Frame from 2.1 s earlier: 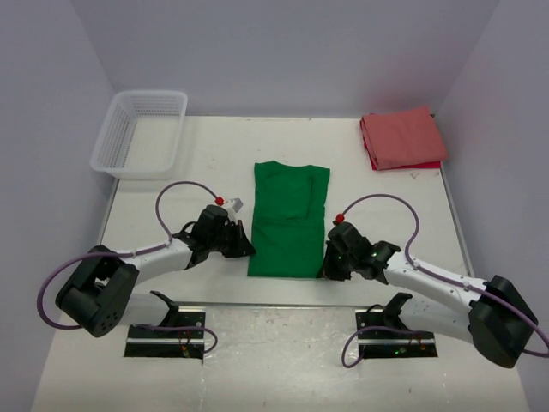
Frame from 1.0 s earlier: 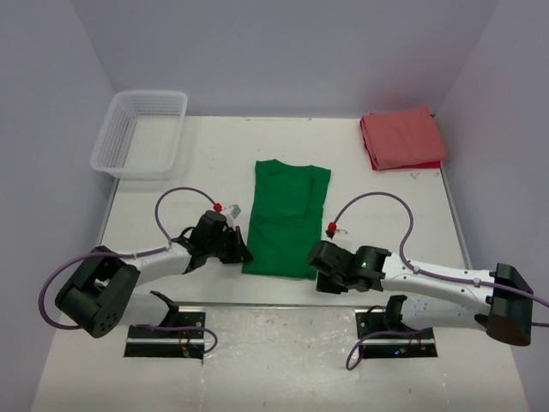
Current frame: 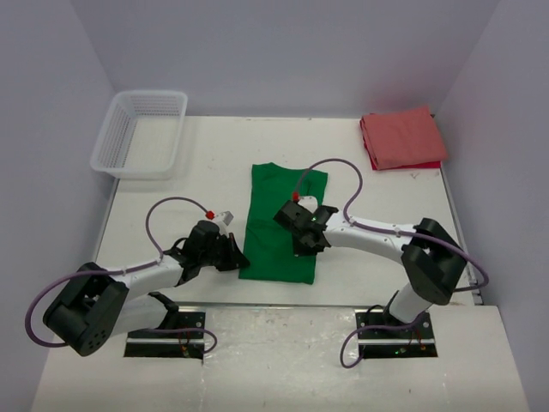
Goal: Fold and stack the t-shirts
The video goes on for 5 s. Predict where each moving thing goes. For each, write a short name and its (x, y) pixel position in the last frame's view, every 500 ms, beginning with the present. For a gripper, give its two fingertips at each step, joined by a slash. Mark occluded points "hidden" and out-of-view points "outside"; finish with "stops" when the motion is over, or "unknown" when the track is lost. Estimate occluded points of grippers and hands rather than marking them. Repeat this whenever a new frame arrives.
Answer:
green t-shirt: (283, 224) (276, 221) (274, 219) stops
robot's left gripper: (249, 263)/(249, 263) (248, 263)/(248, 263) (248, 262)/(248, 262) (244, 255)/(244, 255) (242, 252)/(243, 252) (232, 251)/(243, 250) (234, 254)/(244, 254) (232, 256)/(243, 255) (230, 258)/(241, 257) (227, 261)/(240, 260) (235, 270)/(246, 268)
robot's right gripper: (304, 253)/(304, 253) (289, 242)/(289, 242) (278, 234)/(278, 234) (290, 234)/(290, 234) (296, 218)/(305, 216) (309, 269)/(323, 270) (305, 267)/(320, 270) (299, 261)/(313, 265) (302, 264)/(306, 266) stops

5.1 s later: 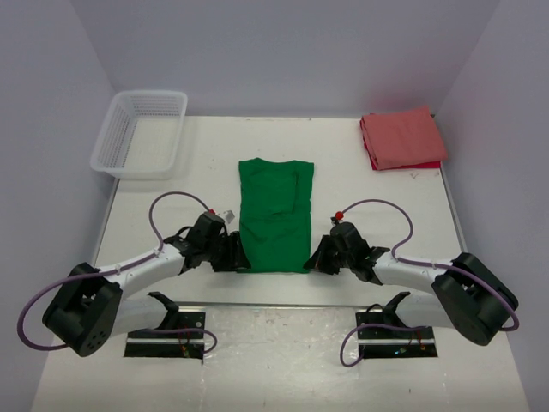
green t-shirt: (275, 216) (275, 218) (278, 228) (283, 221) (286, 202) (285, 195) (284, 192) (284, 192) (282, 191) (277, 187) (275, 187)
robot's left gripper: (238, 268)/(249, 266) (242, 268)/(242, 268) (238, 274)/(238, 274) (245, 255)/(245, 255) (260, 185)/(260, 185) (257, 162)/(265, 160) (267, 136)/(267, 136) (287, 172)/(287, 172) (281, 175)/(281, 175) (272, 172)/(272, 172) (271, 168)/(271, 168)
robot's right gripper: (305, 266)/(305, 266) (304, 269)/(304, 269) (307, 286)/(307, 286) (309, 257)/(309, 257) (318, 202)/(318, 202) (310, 158)/(325, 159) (322, 150)/(322, 150) (297, 177)/(297, 177) (303, 185)/(303, 185) (319, 184)/(319, 184) (320, 187)/(322, 187)

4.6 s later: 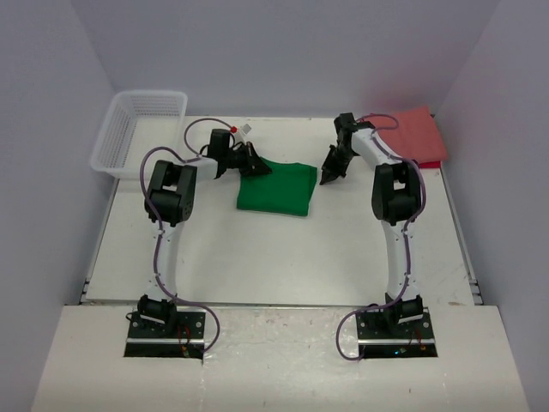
robot's left gripper: (271, 171)/(271, 171) (275, 162)/(275, 162) (280, 176)/(280, 176) (277, 171)/(277, 171) (270, 168)/(270, 168) (264, 175)/(264, 175) (261, 175)/(261, 175) (257, 167)/(257, 167) (279, 192)/(279, 192) (276, 202)/(276, 202) (271, 207)/(271, 207)
robot's right gripper: (322, 184)/(322, 184) (317, 181)/(319, 182) (283, 189)/(283, 189) (278, 197)/(278, 197) (278, 207)/(278, 207) (280, 212)/(280, 212) (289, 215)/(289, 215) (292, 225)/(293, 226) (295, 186)/(309, 188) (308, 180)/(324, 183) (304, 184)/(320, 190)

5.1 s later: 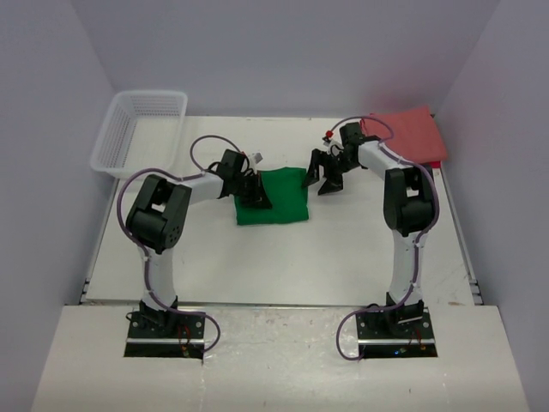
green t-shirt: (271, 197) (271, 197) (271, 197) (271, 197) (274, 199) (272, 216) (272, 217) (272, 218) (268, 226) (272, 235) (278, 239)
robot's left gripper: (271, 207)/(271, 207) (280, 179)/(280, 179) (268, 176)/(268, 176) (263, 197)/(263, 197) (269, 202)/(269, 202) (266, 215)/(266, 215) (288, 198)/(288, 198) (294, 222)/(294, 222) (284, 242)/(284, 242) (290, 259)/(290, 259) (302, 255)/(302, 255)
robot's right gripper: (303, 187)/(318, 193) (303, 186)/(318, 192) (310, 187)/(325, 195) (312, 187)/(328, 196) (314, 192)/(331, 200) (322, 184)/(336, 188) (325, 197)/(325, 197) (327, 198)/(327, 198) (310, 223)/(329, 226) (301, 251)/(319, 254) (300, 248)/(317, 254)

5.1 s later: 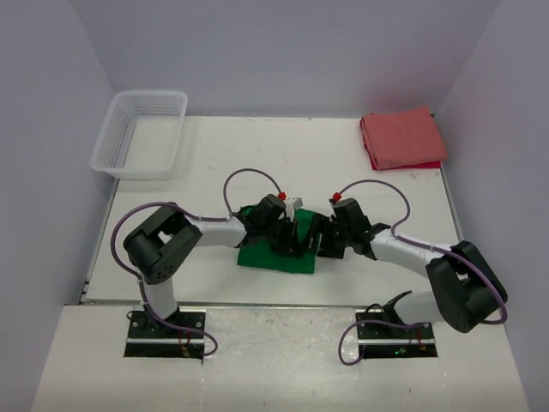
green t-shirt: (279, 239) (279, 239) (279, 239) (280, 239) (280, 239) (280, 238) (305, 210) (332, 177) (368, 125) (374, 115) (378, 115)
robot's left gripper: (302, 255)/(302, 255) (297, 241)/(297, 241) (273, 241)/(273, 241) (273, 242)/(273, 242) (274, 242)/(274, 242) (273, 241)/(273, 241) (272, 224)/(272, 224) (271, 232)/(271, 232) (271, 244)/(271, 244) stops
robot's right gripper: (300, 248)/(318, 253) (301, 242)/(320, 248) (306, 239)/(324, 246) (300, 234)/(318, 242) (287, 237)/(298, 241) (296, 240)/(297, 241) (307, 203)/(308, 203) (345, 168)/(346, 167) (372, 118)/(373, 118) (378, 113)/(379, 113) (383, 105)/(384, 105)

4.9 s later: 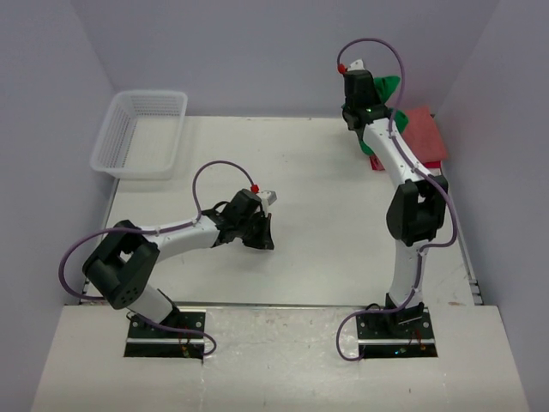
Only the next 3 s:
green t-shirt: (377, 115) (383, 114) (380, 123) (392, 128) (396, 137) (402, 137) (402, 137)
robot's left gripper: (273, 247)/(273, 247) (273, 247)/(273, 247) (273, 247)/(273, 247) (273, 247)/(273, 247) (272, 253)/(272, 253) (272, 259)/(272, 259) (269, 258)/(269, 258)
robot's right gripper: (383, 106)/(384, 106) (388, 105)/(389, 105) (386, 115)/(387, 115) (399, 118)/(400, 118) (407, 131)/(408, 131) (407, 121)/(429, 110) (370, 96)/(398, 88)

